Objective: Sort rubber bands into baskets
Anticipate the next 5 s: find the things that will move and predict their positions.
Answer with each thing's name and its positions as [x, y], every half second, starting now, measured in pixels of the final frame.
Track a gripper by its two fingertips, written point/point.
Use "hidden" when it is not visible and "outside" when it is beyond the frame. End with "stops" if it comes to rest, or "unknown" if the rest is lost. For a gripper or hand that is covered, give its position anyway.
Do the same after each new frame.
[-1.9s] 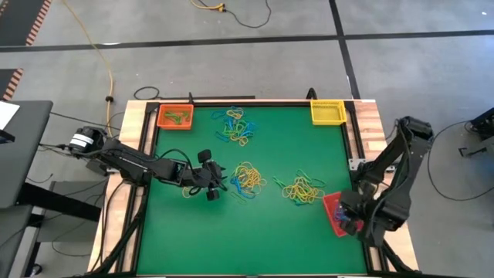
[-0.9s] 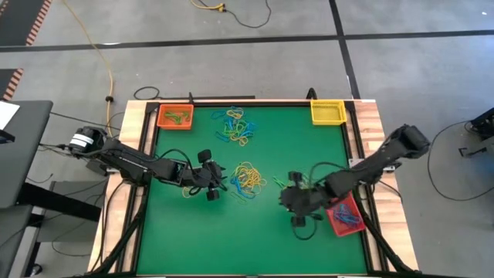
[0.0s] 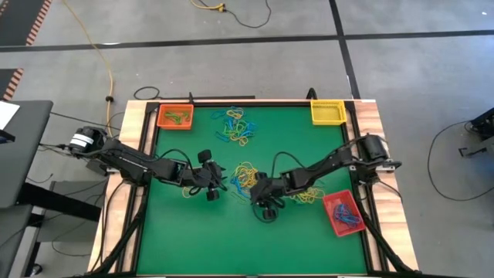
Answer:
blue rubber band: [246, 193] [246, 193] [246, 193] [245, 192] [249, 195] hidden hidden [340, 214] stops
robot's right gripper: [251, 205]/[250, 200] [249, 204]/[248, 199] [250, 200]/[249, 196] [250, 199]/[250, 199] [256, 201]/[256, 201] [284, 198]/[284, 198] [326, 202]/[326, 202] [346, 207]/[346, 207] [343, 210]/[345, 207] [343, 210]/[346, 204] [337, 200]/[340, 194]

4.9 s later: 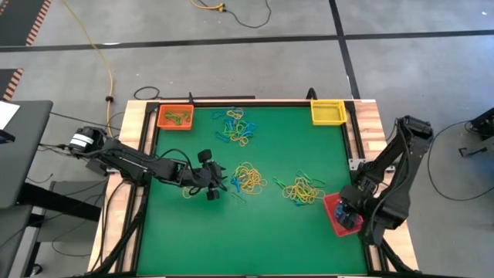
robot's right gripper: [341, 202]/[344, 196] [313, 199]/[315, 193] [277, 195]/[278, 188] [251, 200]/[250, 193] [237, 198]/[237, 192] [238, 190]/[238, 184] [240, 192]/[239, 187] [239, 191]/[239, 188] [238, 193]/[237, 185] [234, 194]/[233, 188] [234, 189]/[234, 189]

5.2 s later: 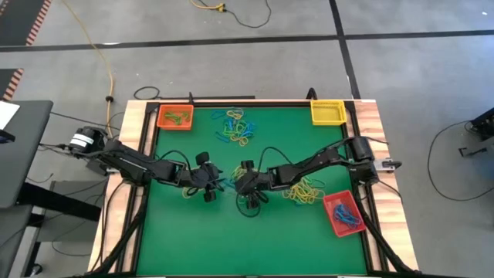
blue rubber band: [232, 186] hidden hidden hidden [339, 216] [338, 215] [337, 214] [336, 212] hidden hidden hidden
robot's right gripper: [236, 187]/[236, 186] [253, 189]/[253, 188] [296, 194]/[296, 194] [337, 199]/[337, 199] [349, 209]/[350, 209] [347, 209]/[349, 206] [341, 209]/[345, 202] [338, 206]/[342, 199] [333, 203]/[337, 196] [327, 205]/[330, 198] [325, 203]/[329, 196]

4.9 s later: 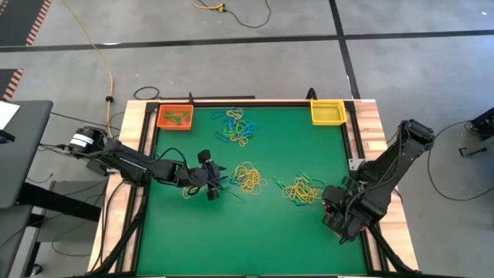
robot's right gripper: [325, 204]/[329, 196] [325, 204]/[329, 196] [324, 204]/[327, 196] [323, 203]/[327, 196] [322, 204]/[326, 197] [314, 204]/[316, 196] [288, 191]/[290, 183] [278, 180]/[279, 172] [276, 170]/[278, 162] [275, 172]/[277, 165] [272, 172]/[274, 164]

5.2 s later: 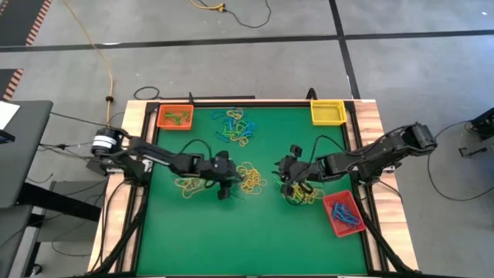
tangle of yellow rubber bands: [249, 178] [250, 178] [249, 177] [244, 173] stops
green rubber band: hidden hidden hidden [233, 170] [231, 171] [231, 172] [231, 172] [230, 174] [228, 181] stops
robot's left gripper: [238, 175]/[239, 181] [235, 171]/[236, 177] [238, 175]/[238, 176] [231, 163]/[231, 163] [230, 163]/[231, 167] [229, 162]/[230, 167] [219, 160]/[220, 163] [224, 172]/[224, 175] [225, 178]/[225, 181] [223, 179]/[223, 181] [223, 172]/[223, 177]

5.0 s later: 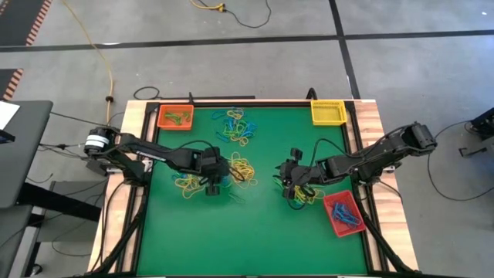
green rubber band: [225, 182] hidden hidden hidden [237, 180] [230, 166] [224, 152] hidden hidden hidden hidden
robot's left gripper: [223, 172]/[223, 177] [225, 189]/[223, 196] [226, 183]/[225, 189] [227, 189]/[227, 190] [238, 177]/[238, 177] [230, 161]/[230, 161] [211, 134]/[211, 134] [189, 113]/[189, 113] [181, 113]/[182, 114] [183, 115]/[187, 118] [202, 126]/[205, 131]

